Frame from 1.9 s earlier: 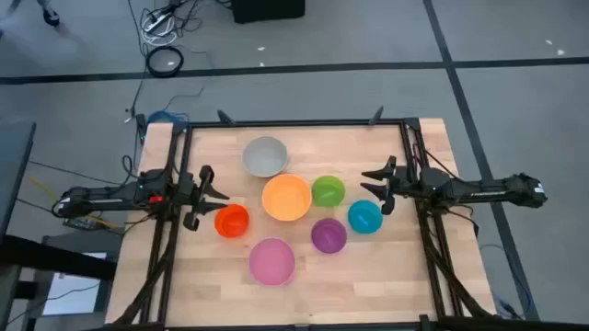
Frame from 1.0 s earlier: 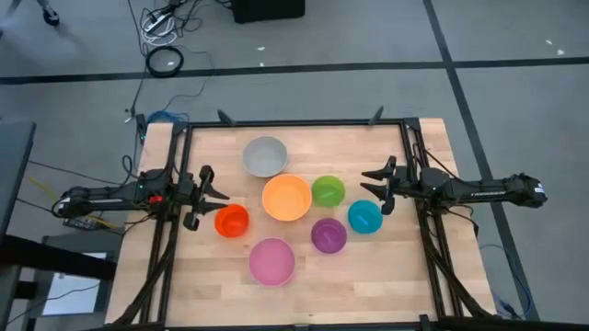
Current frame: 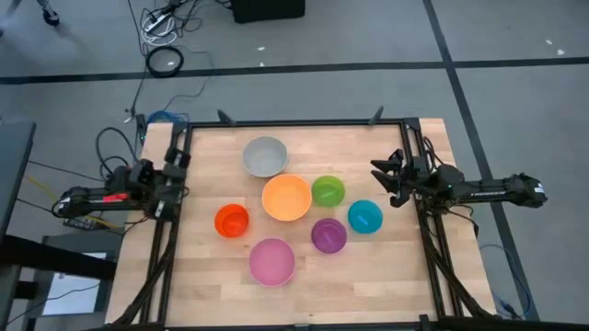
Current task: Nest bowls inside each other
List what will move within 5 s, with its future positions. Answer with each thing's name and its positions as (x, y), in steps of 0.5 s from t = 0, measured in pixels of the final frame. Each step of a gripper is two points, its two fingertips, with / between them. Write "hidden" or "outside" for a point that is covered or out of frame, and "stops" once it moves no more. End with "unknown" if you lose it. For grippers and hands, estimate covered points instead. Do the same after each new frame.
large orange bowl: (286, 197) (286, 197) (286, 197) (286, 197) (286, 197) (286, 197) (286, 197) (287, 197) (289, 197) (283, 182) (271, 152)
robot's left gripper: (183, 177)/(180, 185) (178, 177)/(175, 185) (226, 170)/(225, 176) (225, 157)/(224, 163) (237, 158)/(238, 163) (241, 162)/(243, 168) (231, 161)/(235, 169) (233, 162)/(236, 169) (232, 162)/(236, 169) (233, 162)/(236, 169) (242, 156)/(246, 164)
robot's right gripper: (372, 170)/(372, 162) (374, 166)/(374, 157) (348, 153)/(353, 143) (323, 161)/(328, 151) (321, 161)/(326, 152) (304, 173)/(309, 164) (301, 183)/(307, 174) (299, 185)/(305, 177) (297, 183)/(300, 180) (295, 169)/(295, 169) (282, 124)/(282, 124)

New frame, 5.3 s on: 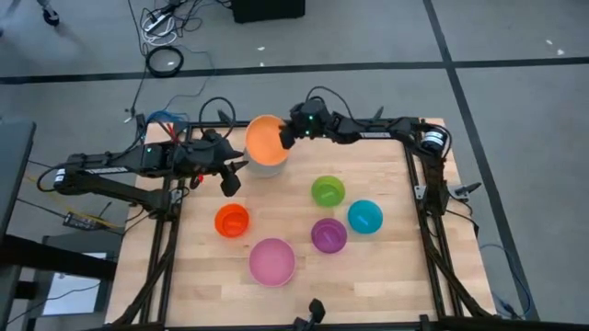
large orange bowl: (269, 140) (266, 159) stops
pink bowl: (271, 261) (271, 261) (271, 261) (271, 261) (271, 261) (271, 261) (275, 240) (271, 179) (267, 159) stops
robot's left gripper: (244, 154)/(248, 162) (245, 154)/(248, 161) (239, 163)/(242, 170) (237, 192)/(238, 200) (237, 203)/(238, 211) (239, 207)/(239, 215) (240, 204)/(240, 212) (254, 200)/(254, 208) (257, 193)/(257, 202) (251, 194)/(251, 203) (247, 194)/(248, 202)
robot's right gripper: (279, 129)/(279, 129) (276, 140)/(281, 136) (289, 185)/(293, 176) (292, 231)/(295, 221) (280, 249)/(284, 239) (277, 250)/(281, 242) (277, 221)/(277, 220) (278, 149)/(278, 149) (274, 146)/(277, 144) (293, 157)/(299, 150) (333, 175)/(339, 168)

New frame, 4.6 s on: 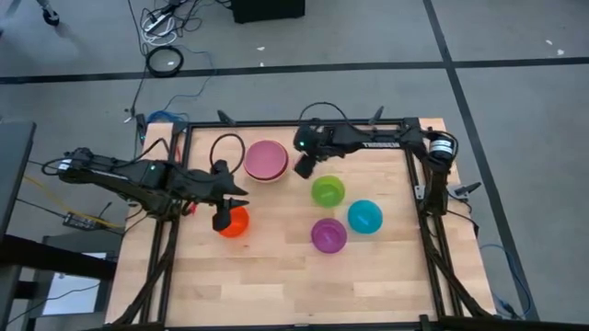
green bowl: (328, 191) (328, 191) (329, 191) (312, 177) (290, 166) (275, 164) (265, 162) stops
robot's left gripper: (248, 194)/(249, 202) (247, 194)/(248, 202) (247, 194)/(247, 202) (247, 192)/(248, 200) (259, 184)/(260, 193) (259, 184)/(260, 193) (257, 186)/(258, 195) (221, 198)/(223, 206) (217, 230)/(215, 238) (225, 229)/(224, 240) (230, 233)/(229, 237)
robot's right gripper: (305, 161)/(311, 154) (332, 177)/(338, 169) (336, 188)/(343, 181) (333, 177)/(333, 177) (281, 139)/(281, 139) (273, 148)/(276, 146) (306, 159)/(311, 152) (350, 201)/(356, 193) (365, 224)/(373, 217) stops

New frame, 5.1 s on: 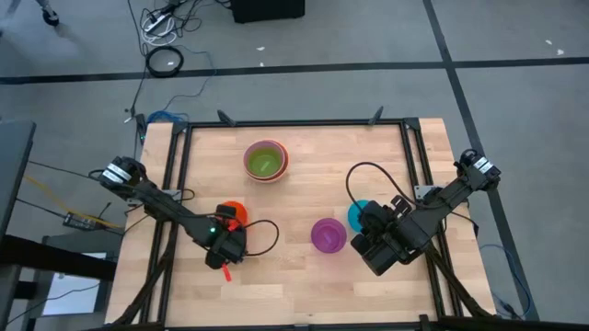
small red-orange bowl: (231, 217) (244, 195) (258, 173) (265, 161) stops
purple bowl: (329, 235) (329, 235) (329, 235) (329, 235) (329, 235) (329, 235) (329, 235) (309, 219) (277, 168) (267, 157) (265, 159)
robot's left gripper: (229, 235)/(229, 235) (251, 195)/(251, 195) (261, 168)/(261, 168) (262, 169)/(263, 176) (261, 175)/(261, 183) (252, 179)/(251, 188) (253, 178)/(252, 187) (253, 178)/(252, 187) (263, 172)/(261, 181) stops
robot's right gripper: (365, 223)/(373, 216) (357, 225)/(365, 218) (356, 224)/(364, 217) (356, 224)/(363, 217) (339, 224)/(345, 217) (329, 223)/(336, 215) (327, 231)/(333, 223) (320, 216)/(320, 215) (282, 150)/(282, 150) (270, 147)/(270, 147) (269, 154)/(272, 151)

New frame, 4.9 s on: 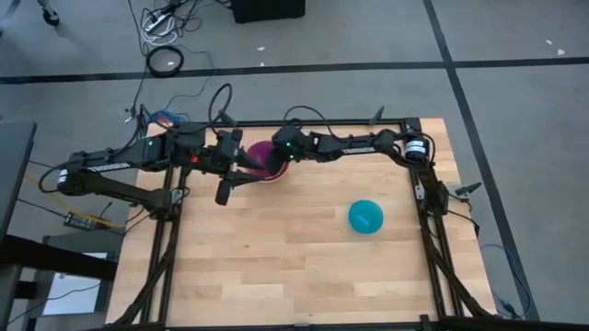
blue bowl: (365, 217) (365, 217) (365, 217) (365, 217) (366, 217) (366, 216) (344, 208) (299, 177) (273, 145) (271, 143) (273, 149)
robot's left gripper: (264, 169)/(263, 179) (264, 169)/(262, 179) (258, 178)/(256, 187) (254, 179)/(253, 188) (253, 186)/(252, 195) (254, 185)/(252, 195) (254, 174)/(254, 183) (260, 160)/(261, 169) (254, 150)/(255, 160) stops
robot's right gripper: (267, 153)/(269, 152) (276, 155)/(282, 148) (331, 183)/(336, 175) (349, 235)/(355, 227) (355, 235)/(361, 227) (354, 233)/(360, 225) (350, 228)/(350, 228) (282, 191)/(282, 191) (267, 161)/(267, 161) (264, 158)/(264, 158) (267, 163)/(267, 163)

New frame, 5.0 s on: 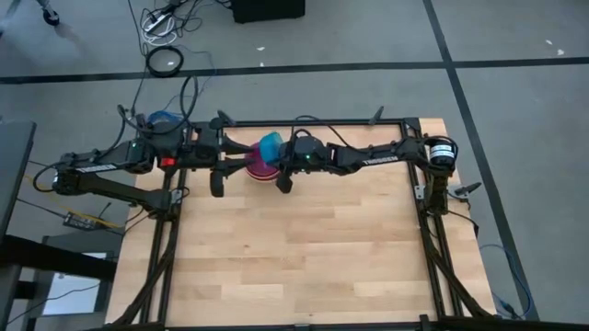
blue bowl: (273, 149) (269, 154) (265, 157) stops
robot's left gripper: (254, 150)/(255, 160) (254, 150)/(255, 160) (254, 150)/(255, 160) (254, 152)/(255, 162) (245, 154)/(245, 163) (207, 141)/(202, 153) (157, 137)/(154, 148) (202, 149)/(202, 159) (202, 157)/(203, 166) (201, 161)/(201, 170) (199, 162)/(199, 171)
robot's right gripper: (267, 163)/(267, 163) (263, 169)/(263, 169) (264, 172)/(266, 166) (265, 169)/(268, 160) (278, 202)/(279, 192) (312, 215)/(308, 200) (404, 179)/(397, 162) (392, 169)/(389, 156) (373, 175)/(369, 164) (399, 180)/(395, 168) (413, 180)/(409, 168)

